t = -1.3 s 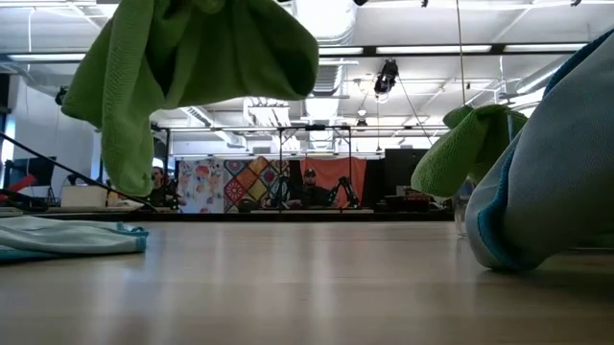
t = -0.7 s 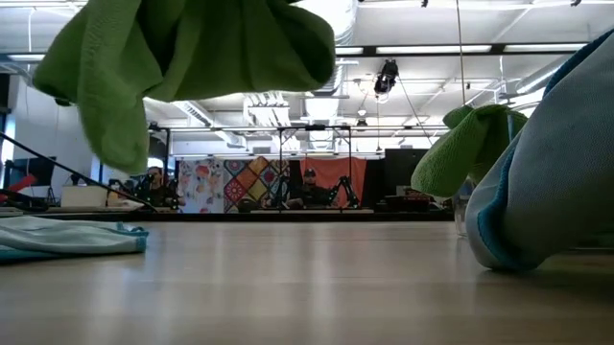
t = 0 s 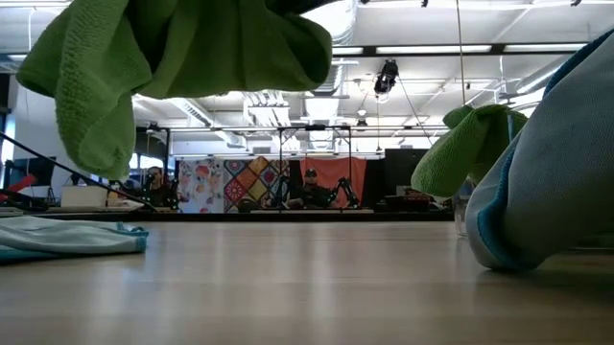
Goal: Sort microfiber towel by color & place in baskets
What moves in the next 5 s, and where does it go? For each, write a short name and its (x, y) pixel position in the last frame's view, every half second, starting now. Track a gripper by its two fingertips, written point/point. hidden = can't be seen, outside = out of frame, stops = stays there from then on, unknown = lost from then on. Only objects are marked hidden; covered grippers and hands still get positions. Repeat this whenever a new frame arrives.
green microfiber towel: (163, 53) (167, 49) (171, 45) (175, 42) (175, 44) (176, 93) (211, 153) (312, 122) (380, 72) (418, 66) (479, 89)
robot's right gripper: (279, 32)/(283, 34) (290, 55)/(295, 56) (274, 38)/(278, 42) (257, 12)/(260, 18) (259, 14)/(259, 14) (264, 12)/(264, 12) (297, 29)/(297, 29) outside outside outside outside

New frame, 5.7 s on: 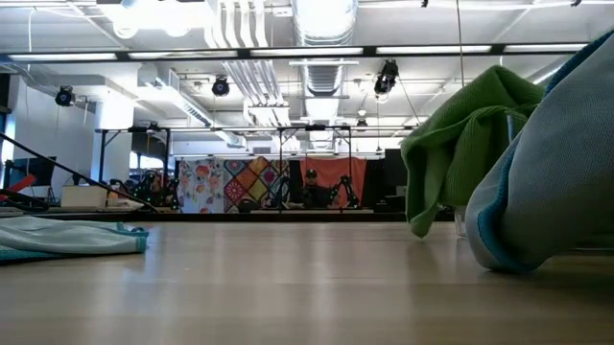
grey towel with blue trim: (56, 238) (56, 238) (56, 238) (56, 238) (56, 238) (56, 238) (56, 238) (56, 238) (56, 238) (59, 237) (77, 224)
robot's right gripper: outside outside outside outside outside (548, 108)/(532, 105) outside outside outside outside outside

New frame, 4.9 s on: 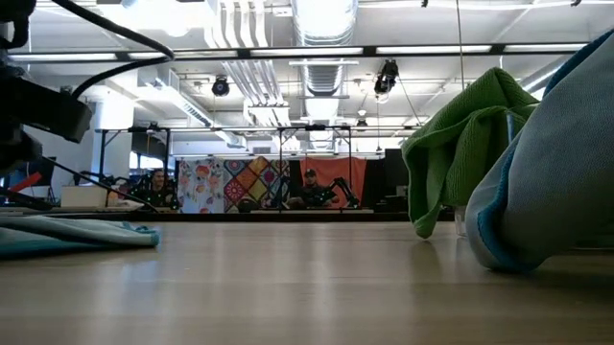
grey towel with blue trim: (63, 236) (133, 175) (202, 115) (278, 46) (266, 50) (264, 50) (270, 52) (273, 51) (271, 57) (260, 64) (256, 67)
robot's left gripper: outside outside (85, 87)/(85, 87) outside outside outside outside outside outside outside outside
robot's right gripper: outside outside outside outside outside/(357, 1) (344, 14)/(349, 20) outside/(330, 5) outside outside stops

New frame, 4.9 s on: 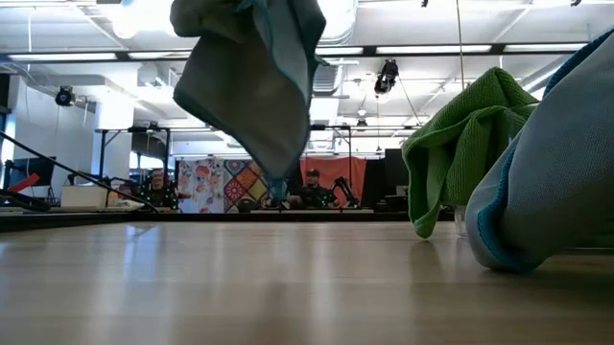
grey towel with blue trim: (251, 69) (276, 59) (261, 71) (262, 72) (278, 64) (284, 60) (310, 60) (371, 68) (456, 46) hidden hidden

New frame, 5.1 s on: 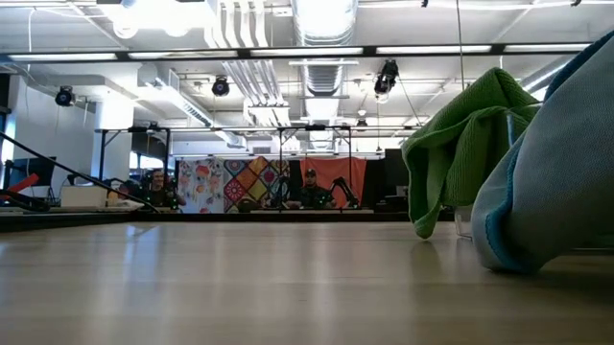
robot's left gripper: outside outside outside outside outside outside outside outside outside (151, 19)/(146, 5) (142, 72)/(138, 61)
robot's right gripper: outside outside outside outside outside outside outside outside outside (491, 2)/(490, 4) (518, 46)/(514, 49)

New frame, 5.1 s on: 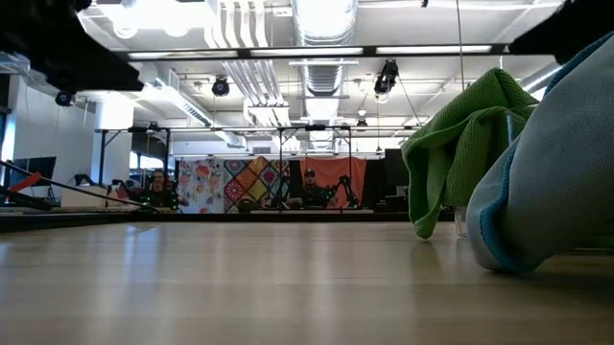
robot's left gripper: (141, 82)/(137, 72) (139, 123)/(135, 116) (138, 127)/(134, 121) (138, 135)/(132, 131) (137, 129)/(131, 122) (137, 100)/(131, 86) (134, 103)/(128, 83) (139, 101)/(135, 81) (148, 111)/(152, 95) (147, 117)/(154, 103) (139, 124)/(150, 112)
robot's right gripper: (521, 57)/(517, 61) (524, 79)/(519, 82) (549, 113)/(541, 116) (552, 135)/(544, 138) (551, 129)/(543, 132) (549, 87)/(541, 94) (549, 90)/(542, 97) (549, 78)/(542, 86) (549, 78)/(542, 86) (506, 110)/(504, 115) (483, 128)/(485, 131)

